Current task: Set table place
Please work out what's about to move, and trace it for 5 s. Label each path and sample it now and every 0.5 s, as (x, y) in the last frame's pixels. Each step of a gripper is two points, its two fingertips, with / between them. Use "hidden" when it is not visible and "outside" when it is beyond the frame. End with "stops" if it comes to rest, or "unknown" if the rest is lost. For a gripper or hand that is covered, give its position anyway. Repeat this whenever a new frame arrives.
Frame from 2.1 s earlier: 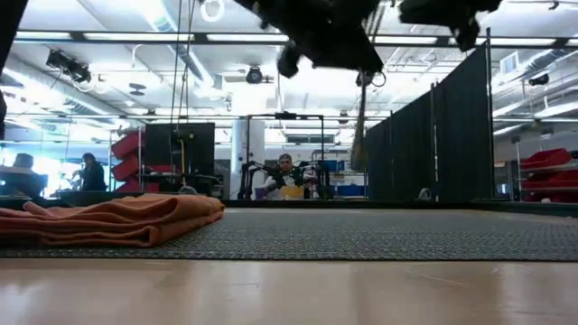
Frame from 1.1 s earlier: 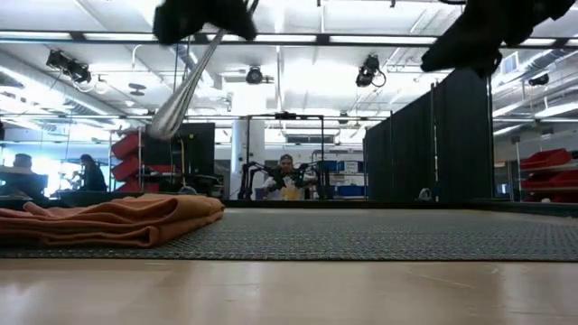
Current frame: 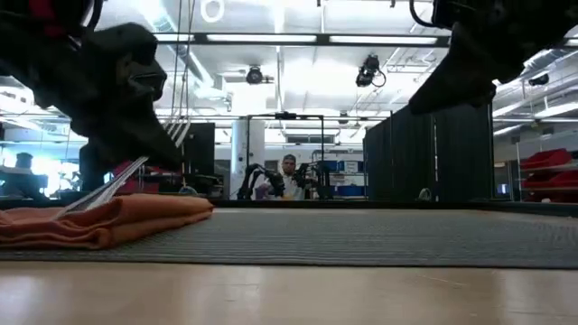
silver fork: (126, 172) (108, 184) (105, 192) (105, 200) (100, 201) (95, 202) (97, 202) (107, 202) (115, 202) (110, 202) (108, 202)
folded orange napkin: (90, 223) (74, 221) (70, 221) (70, 221) (70, 221) (70, 221) (75, 221) (90, 221) (98, 221) (92, 221) (92, 221)
left gripper: (174, 168)/(180, 162) (158, 190)/(163, 184) (146, 197)/(152, 192) (135, 200)/(143, 197) (130, 202)/(138, 199) (125, 204)/(134, 201) (147, 198)/(156, 195) (170, 176)/(177, 172) (172, 170)/(179, 166) (143, 198)/(152, 195) (136, 193)/(145, 190)
right gripper: (413, 114)/(409, 106) (413, 115)/(409, 106) (414, 115)/(410, 107) (415, 116)/(411, 107) (405, 143)/(401, 136) (396, 171)/(391, 164) (436, 227)/(426, 219) (435, 201)/(427, 194) (439, 180)/(431, 174) (440, 222)/(429, 214) (442, 229)/(430, 221)

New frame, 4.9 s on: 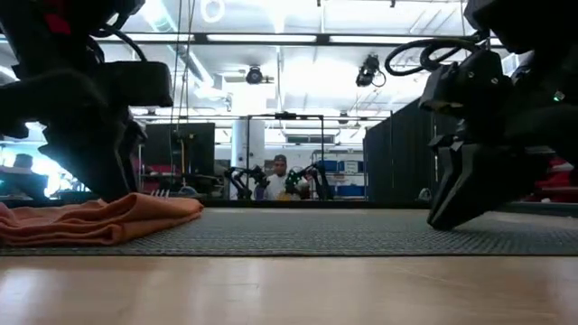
silver knife: hidden hidden hidden hidden hidden hidden hidden hidden (573, 224) hidden (528, 192)
left gripper: (125, 206)/(135, 203) (182, 143)/(188, 138) (256, 214)/(263, 209) (258, 234)/(266, 228) (265, 192)/(272, 186) (273, 159)/(279, 154) (281, 166)/(287, 161) (285, 169)/(293, 163) (292, 162)/(299, 155) (305, 150)/(313, 141) (306, 149)/(315, 139)
right gripper: (441, 230)/(428, 222) (447, 223)/(436, 216) (555, 158)/(546, 153) outside outside outside outside outside outside outside (576, 202)/(573, 198)

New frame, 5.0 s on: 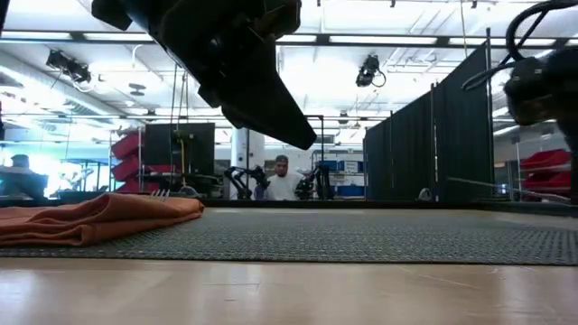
silver knife: (528, 192) (493, 204) (473, 223) (484, 227) (488, 227) (484, 227) (485, 227) (481, 226) (477, 226) stops
left gripper: (306, 149)/(315, 139) (315, 139)/(324, 128) (318, 136)/(327, 125) (335, 155)/(342, 148) (341, 222)/(347, 216) (342, 221)/(348, 215) stops
right gripper: (576, 202)/(573, 198) (493, 204)/(482, 198) (460, 220)/(442, 213) (449, 186)/(435, 176) (427, 202)/(421, 195) (419, 217)/(412, 212) (421, 194)/(415, 188) (420, 207)/(414, 201) (421, 214)/(415, 209) (427, 206)/(421, 200) outside

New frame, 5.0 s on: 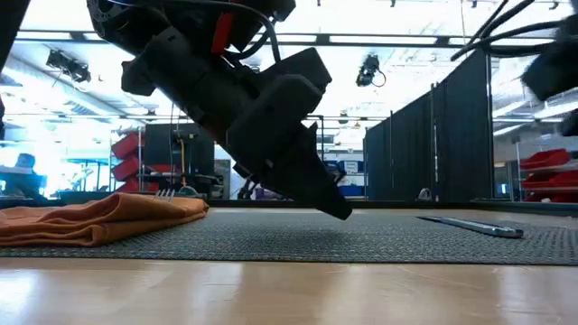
left gripper: (344, 219)/(350, 212) (344, 219)/(350, 212) (345, 219)/(351, 212) (345, 219)/(351, 212) (345, 220)/(351, 212) (345, 221)/(351, 213) (346, 220)/(353, 213) (348, 219)/(354, 211) (350, 216)/(357, 208) (353, 212)/(359, 205) (356, 209)/(362, 201)

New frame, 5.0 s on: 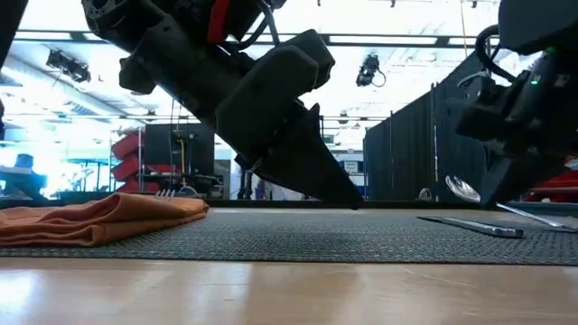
silver spoon: (503, 206) (500, 216) stops
left gripper: (356, 209)/(362, 201) (356, 209)/(362, 201) (356, 209)/(362, 201) (363, 200)/(368, 192) (366, 198)/(371, 189) (366, 198)/(371, 189) (366, 198)/(371, 189) (342, 185)/(348, 178) (228, 147)/(234, 144) (144, 177)/(152, 176) (135, 191)/(141, 190)
right gripper: (491, 207)/(482, 202) (503, 216)/(487, 211) (544, 220)/(526, 216) (569, 220)/(550, 217) (572, 220)/(553, 217) (574, 228)/(556, 224) (568, 227)/(548, 221) (523, 174)/(508, 166) (465, 152)/(458, 146) (451, 149)/(445, 143) (451, 149)/(445, 143)

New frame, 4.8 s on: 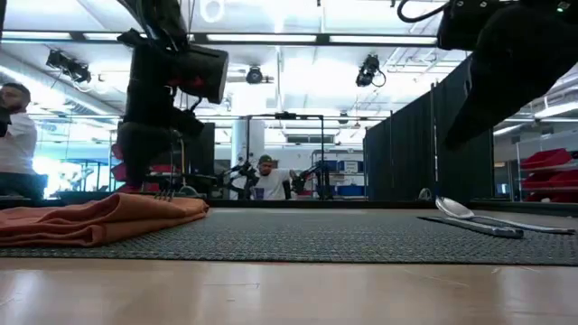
dark round plate: hidden hidden hidden (190, 161) (231, 155) (275, 151) (303, 173) (327, 194) (327, 207) stops
left gripper: (131, 190)/(139, 190) (144, 188)/(150, 187) (162, 173)/(167, 170) (180, 159)/(184, 153) (215, 154)/(220, 146) (251, 152)/(257, 142) (269, 177)/(276, 167) (279, 193)/(296, 183) (268, 144)/(285, 137) (165, 53)/(176, 50) (113, 6)/(120, 5)
right gripper: (451, 149)/(445, 143) (451, 149)/(446, 143) (453, 150)/(447, 145) (455, 152)/(449, 146) (461, 152)/(455, 147) (468, 153)/(461, 148) stops

